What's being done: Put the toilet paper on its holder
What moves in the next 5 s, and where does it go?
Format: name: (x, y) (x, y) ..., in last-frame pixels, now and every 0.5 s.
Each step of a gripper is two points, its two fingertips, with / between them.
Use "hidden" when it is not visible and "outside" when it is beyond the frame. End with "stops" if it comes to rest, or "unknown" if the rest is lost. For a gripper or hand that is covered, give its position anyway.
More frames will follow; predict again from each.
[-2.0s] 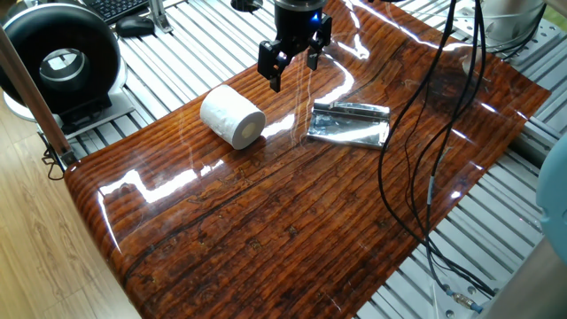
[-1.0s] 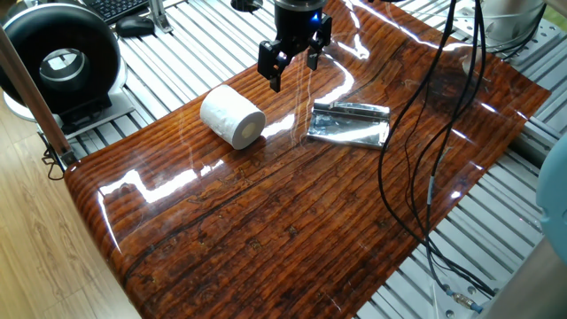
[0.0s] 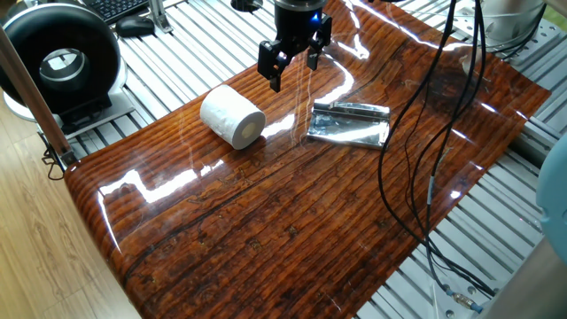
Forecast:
gripper: (276, 89)/(309, 70) (276, 89)/(309, 70) (292, 88)/(297, 85) (293, 89)/(299, 87) (278, 91)/(294, 84) (258, 92)/(282, 81) (240, 94)/(265, 81) (233, 95)/(257, 82) (233, 95)/(256, 83) (235, 95)/(258, 83) (237, 91)/(258, 80)

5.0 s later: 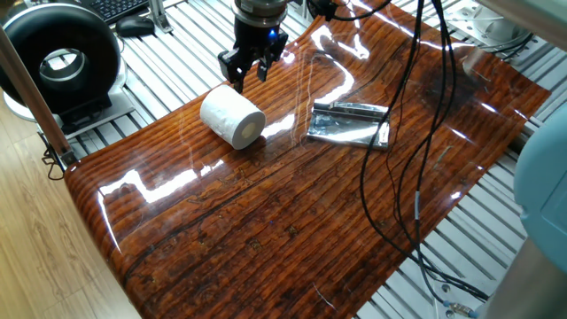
gripper: (237, 90)/(260, 80) (228, 89)/(259, 75) (225, 90)/(255, 75) (218, 88)/(247, 73) (215, 88)/(242, 75) (220, 92)/(248, 78) (222, 92)/(252, 78) (220, 92)/(251, 80) (219, 101)/(250, 88) (219, 110)/(251, 96) (219, 118)/(251, 102)

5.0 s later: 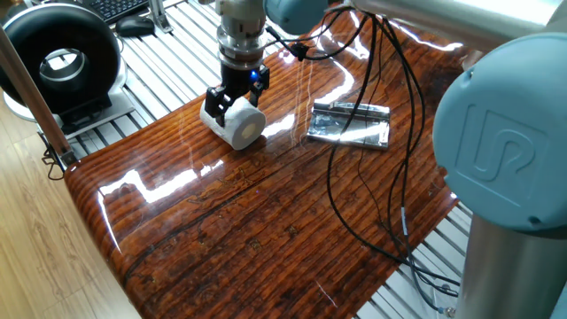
white toilet paper roll: (233, 118) (235, 119) (236, 117) (240, 112) (240, 106) (240, 106) (245, 99) (256, 94) (264, 94) stops
gripper: (220, 122)/(251, 106) (224, 127)/(249, 112) (234, 121)/(249, 112) (240, 115)/(247, 111) (242, 108)/(243, 107) (246, 100)/(246, 100) (251, 97)/(251, 96) (257, 96)/(257, 96) (267, 95)/(267, 95) (269, 99)/(269, 99) (268, 104)/(268, 104)

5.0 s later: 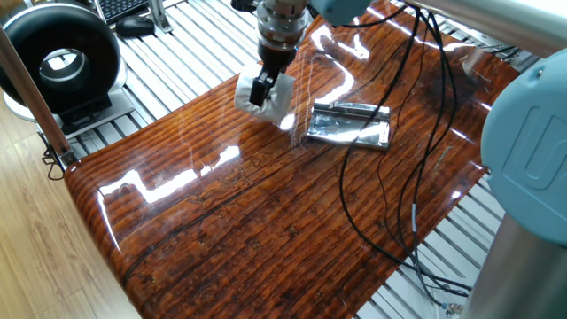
white toilet paper roll: (264, 94) (264, 102) (264, 102) (284, 104) (284, 104) (284, 104) (284, 104) (290, 102) (312, 97) (309, 93) (308, 91)
gripper: (268, 96)/(268, 95) (269, 99)/(269, 99) (269, 105)/(269, 105) (281, 106)/(281, 106) (291, 105)/(291, 105) (300, 101)/(300, 101) (306, 100)/(306, 99) (304, 108)/(304, 107) (307, 110)/(308, 110) (316, 105)/(316, 105) (318, 97)/(318, 97)

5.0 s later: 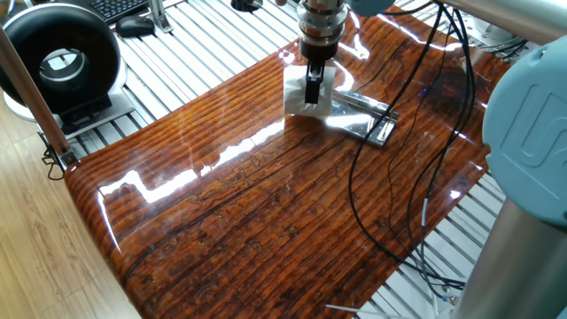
gripper: (312, 92)/(312, 92) (314, 96)/(314, 95) (309, 96)/(309, 96) (304, 89)/(304, 88) (309, 91)/(309, 91) (316, 91)/(316, 91) (317, 90)/(317, 90) (311, 89)/(312, 88) (316, 87)/(316, 86) (319, 84)/(319, 83) (323, 82)/(323, 82)

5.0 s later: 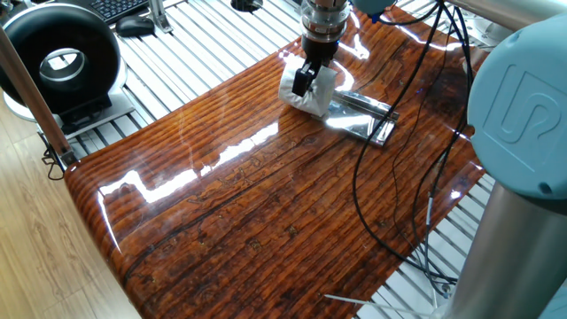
white toilet paper roll: (307, 86) (319, 79) (317, 78) (315, 79) (315, 79) (318, 80) (318, 81) (318, 81) (318, 81) (321, 82) (327, 83)

